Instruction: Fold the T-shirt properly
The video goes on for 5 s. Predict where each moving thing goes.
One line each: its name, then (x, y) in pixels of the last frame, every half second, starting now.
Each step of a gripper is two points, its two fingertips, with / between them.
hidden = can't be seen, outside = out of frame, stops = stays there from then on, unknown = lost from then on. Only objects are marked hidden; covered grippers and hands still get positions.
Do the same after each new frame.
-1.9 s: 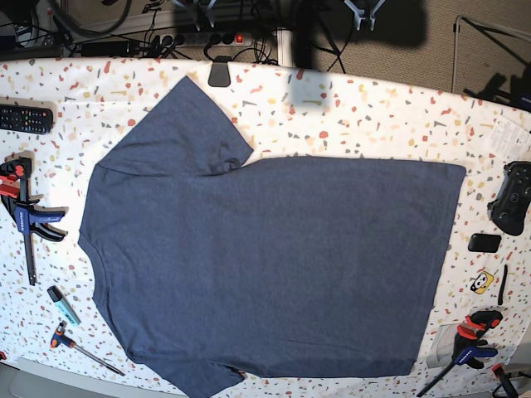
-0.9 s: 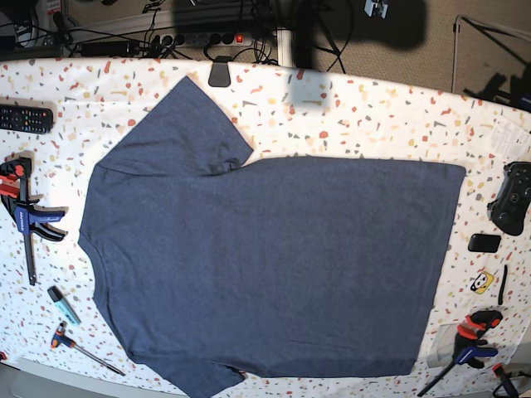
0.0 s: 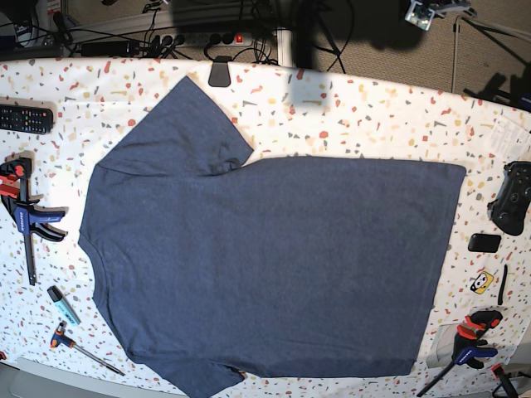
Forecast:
robot's left gripper: (411, 26)/(404, 22) (411, 62)/(405, 55) (434, 131)/(421, 111) (450, 179)/(438, 161) (444, 182)/(435, 163) (440, 170)/(437, 162) (421, 158)/(421, 158) stops
robot's right gripper: outside (152, 24)/(150, 25) (142, 34)/(141, 36) (132, 59)/(131, 60) (123, 58)/(122, 59) (122, 59)/(121, 60) (131, 58)/(109, 78) (139, 87)/(121, 112) (139, 104)/(123, 129) (156, 111)/(142, 137) (175, 117)/(162, 143)

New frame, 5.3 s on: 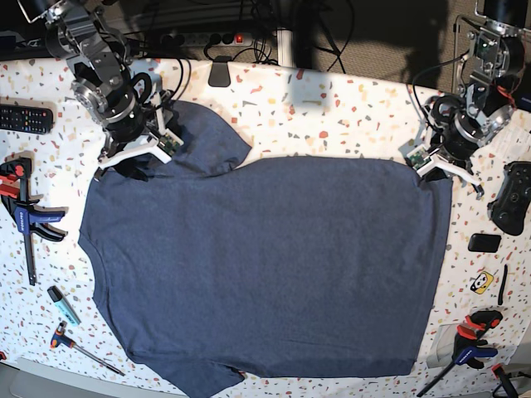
dark blue T-shirt: (257, 255) (257, 255) (254, 232) (250, 208) (247, 192) (247, 197) (246, 216) (246, 220) stops
robot's left gripper: (423, 159)/(423, 158) (419, 159)/(419, 159) (441, 162)/(440, 161) (441, 117)/(441, 116) (450, 94)/(450, 93) (450, 119)/(450, 119) (452, 163)/(452, 162) (431, 173)/(431, 172) (429, 179)/(428, 179) (431, 193)/(430, 193) (443, 201)/(426, 190)
robot's right gripper: (175, 131)/(162, 157) (167, 142)/(167, 143) (153, 131)/(153, 132) (135, 79)/(134, 80) (136, 44)/(135, 45) (126, 94)/(125, 95) (125, 143)/(124, 144) (125, 165)/(124, 166) (151, 180)/(150, 181) (146, 179)/(145, 180) (146, 178)/(138, 185)

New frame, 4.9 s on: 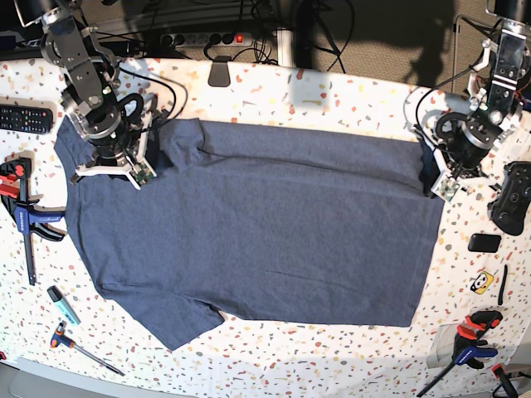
dark blue T-shirt: (246, 221) (246, 221) (246, 221) (247, 217) (250, 199) (253, 184) stops
robot's left gripper: (435, 196)/(427, 190) (452, 205)/(436, 197) (414, 193)/(414, 193) (411, 174)/(411, 174) (410, 146)/(410, 146) (427, 120)/(427, 120) (438, 137)/(438, 137) (476, 207)/(466, 203) (479, 266)/(465, 264) (439, 271)/(426, 272) (443, 266)/(429, 267)
robot's right gripper: (146, 179)/(144, 181) (135, 200)/(124, 206) (122, 164)/(122, 164) (124, 156)/(124, 157) (135, 114)/(135, 114) (127, 100)/(127, 100) (127, 99)/(127, 99) (92, 152)/(92, 152) (99, 165)/(83, 170) (97, 155)/(81, 161) (97, 155)/(81, 160)

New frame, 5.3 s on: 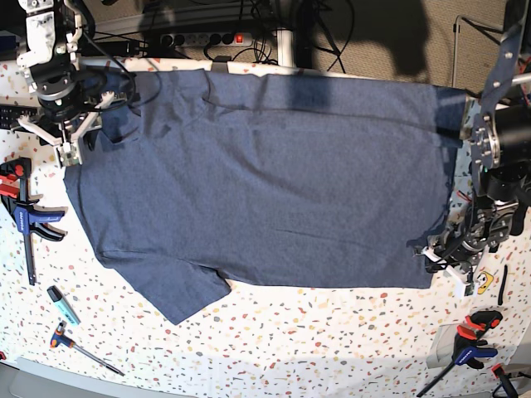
robot's left gripper: (433, 262)/(420, 262) (418, 262)/(406, 262) (412, 260)/(411, 260) (415, 253)/(414, 253) (415, 253)/(414, 253) (415, 253)/(414, 253) (415, 253)/(414, 253) (408, 262)/(407, 262) (411, 289)/(410, 289) (410, 293)/(409, 293) (436, 268)/(435, 268)
robot's right gripper: (97, 155)/(81, 160) (97, 155)/(81, 160) (102, 178)/(85, 184) (103, 234)/(74, 240) (105, 276)/(80, 276) (109, 260)/(86, 260) (109, 251)/(104, 251) (109, 255)/(108, 255) (115, 275)/(115, 275) (90, 254)/(89, 254) (75, 221)/(74, 221)

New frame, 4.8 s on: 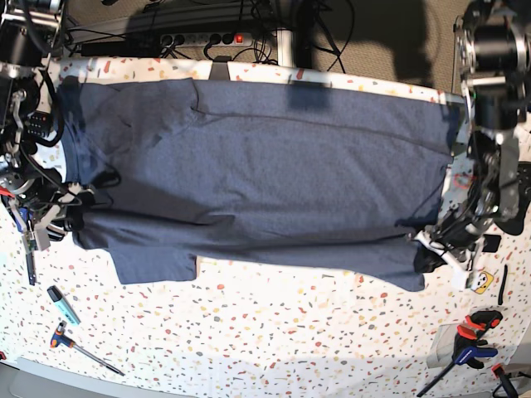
dark blue T-shirt: (253, 176) (254, 158) (250, 146) (249, 142) stops
robot's left gripper: (418, 268)/(417, 268) (435, 235)/(434, 235) (437, 198)/(436, 197) (440, 175)/(438, 174) (446, 197)/(427, 191) (442, 207)/(422, 200) (441, 206)/(421, 200) (441, 206)/(421, 200) (441, 206)/(422, 200) (437, 204)/(417, 197) (434, 204)/(414, 197)
robot's right gripper: (83, 236)/(82, 236) (67, 197)/(66, 197) (83, 152)/(82, 153) (86, 142)/(84, 142) (92, 175)/(74, 178) (130, 233)/(110, 238) (128, 238)/(110, 238) (136, 220)/(120, 220) (140, 222)/(140, 222) (142, 195)/(142, 195) (143, 231)/(120, 238)

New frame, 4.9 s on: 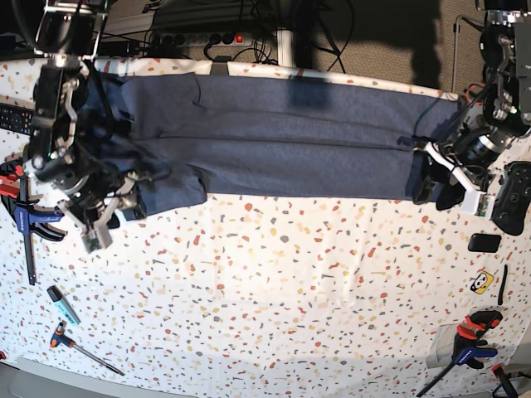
robot's left gripper: (434, 204)/(414, 197) (434, 204)/(414, 197) (434, 204)/(414, 197) (434, 204)/(414, 197) (434, 204)/(414, 197) (434, 204)/(414, 197) (434, 204)/(414, 197) (434, 204)/(414, 197) (457, 196)/(436, 191) (441, 160)/(424, 158) (427, 164)/(424, 164)
robot's right gripper: (147, 225)/(124, 235) (139, 230)/(119, 233) (151, 218)/(140, 221) (153, 222)/(152, 223) (192, 179)/(190, 180) (201, 153)/(200, 154) (213, 145)/(212, 146) (232, 140)/(213, 156) (164, 199)/(143, 210) (145, 200)/(123, 210) (145, 200)/(123, 210)

